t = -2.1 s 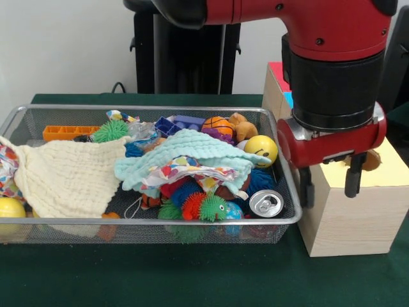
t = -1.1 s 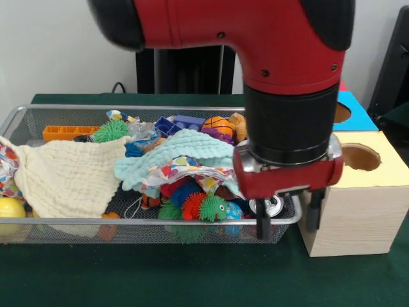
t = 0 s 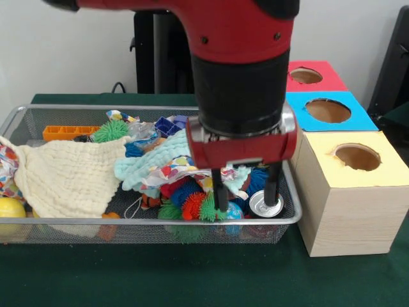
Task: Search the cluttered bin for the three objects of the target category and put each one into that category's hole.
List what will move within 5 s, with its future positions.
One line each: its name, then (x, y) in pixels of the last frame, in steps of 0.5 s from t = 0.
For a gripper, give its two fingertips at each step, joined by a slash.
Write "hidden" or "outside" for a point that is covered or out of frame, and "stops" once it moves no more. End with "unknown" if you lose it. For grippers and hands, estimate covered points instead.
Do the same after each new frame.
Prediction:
gripper: (262, 213)/(226, 218) (268, 158)/(230, 163) (262, 148)/(223, 153) (261, 176)/(223, 181) (260, 196)/(224, 201) (253, 200)/(217, 205) (241, 200)/(204, 204) (217, 198)/(180, 202) (208, 194)/(172, 197) (204, 188)/(170, 191) (183, 186)/(150, 186)

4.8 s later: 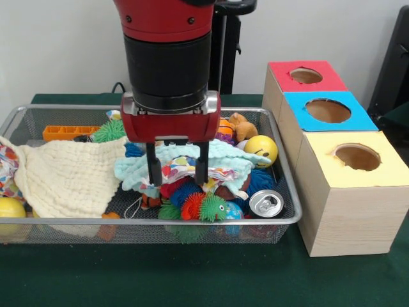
crumpled polka-dot paper: (189, 175) (189, 175) (189, 175) (189, 175) (189, 175) (189, 175) (189, 175) (184, 176) (175, 178) (174, 173) (173, 189)
mint green cloth: (190, 161) (190, 161) (190, 161) (190, 161) (190, 161) (190, 161) (190, 161) (189, 161) (186, 164) (183, 168) (186, 169)
gripper: (195, 187)/(161, 189) (171, 192)/(139, 192) (162, 182)/(133, 181) (157, 151)/(129, 150) (162, 134)/(134, 132) (205, 137)/(177, 135) (235, 141)/(208, 140) (215, 156)/(188, 155) (199, 167)/(174, 165) (199, 175)/(174, 173) (202, 182)/(176, 180)

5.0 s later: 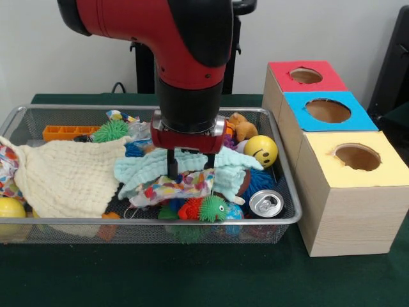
gripper: (202, 182)/(176, 180) (212, 188)/(182, 186) (218, 190)/(185, 188) (208, 214)/(176, 212) (202, 228)/(172, 226) (199, 218)/(168, 216) (194, 211)/(161, 208) (196, 221)/(165, 219) (193, 211)/(163, 208) (178, 178)/(148, 174) (171, 160)/(140, 156)

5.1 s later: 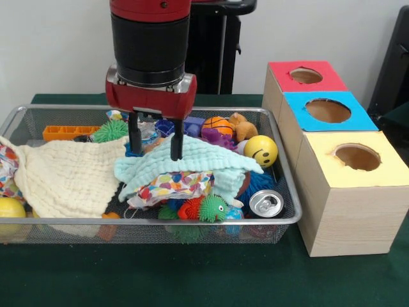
crumpled polka-dot paper: (171, 188) (171, 188) (171, 188) (171, 188) (172, 191) (166, 197) (154, 209) (151, 218) (158, 217) (169, 217) (190, 231)
mint green cloth: (187, 167) (187, 167) (187, 167) (187, 167) (186, 168) (183, 173) (174, 181) (166, 185) (171, 183) (178, 183) (179, 200)
multicolored spiky caterpillar toy: (191, 203) (191, 203) (191, 203) (191, 203) (190, 205) (186, 208) (178, 214) (172, 217) (177, 217) (186, 217) (200, 227)
gripper: (169, 160)/(139, 156) (170, 161)/(141, 157) (181, 161)/(152, 158) (194, 166)/(165, 163) (201, 178)/(173, 176) (191, 203)/(165, 201) (174, 221)/(148, 218) (163, 225)/(163, 225) (169, 223)/(169, 223) (183, 218)/(183, 218) (201, 232)/(201, 232)

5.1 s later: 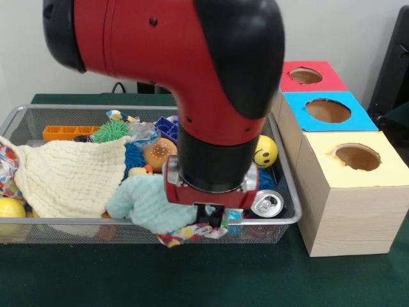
crumpled polka-dot paper: (192, 233) (204, 235) (216, 218) (231, 208) (216, 200) (184, 187) (158, 155) (173, 138) (220, 147) (251, 161) (253, 158)
mint green cloth: (179, 201) (200, 205) (214, 205) (224, 219) (213, 244) (191, 277) stops
multicolored spiky caterpillar toy: (202, 228) (213, 269) (197, 294) (197, 294) (197, 294) hidden hidden hidden hidden hidden hidden
gripper: (206, 235)/(206, 235) (222, 237)/(222, 237) (231, 205)/(231, 205) (240, 190)/(240, 190) (232, 195)/(232, 195) (202, 179)/(202, 179) (172, 143)/(172, 143) (180, 125)/(180, 125) (245, 136)/(245, 136) (283, 154)/(283, 154) (275, 150)/(275, 150)

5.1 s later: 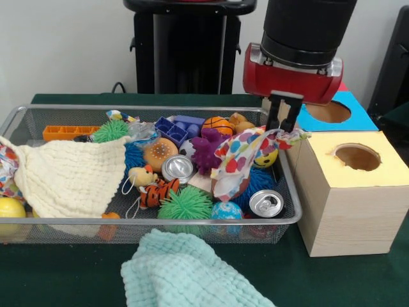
crumpled polka-dot paper: (250, 155) (245, 132) (260, 119) (263, 122) (271, 119) (297, 93) (347, 67) (374, 84) (382, 112) (373, 143) (365, 159)
gripper: (272, 145)/(272, 145) (266, 122)/(266, 122) (280, 107)/(280, 107) (283, 111)/(283, 111) (287, 109)/(287, 109) (317, 87)/(317, 87) (371, 48)/(371, 48) outside outside outside (374, 159)/(374, 159)

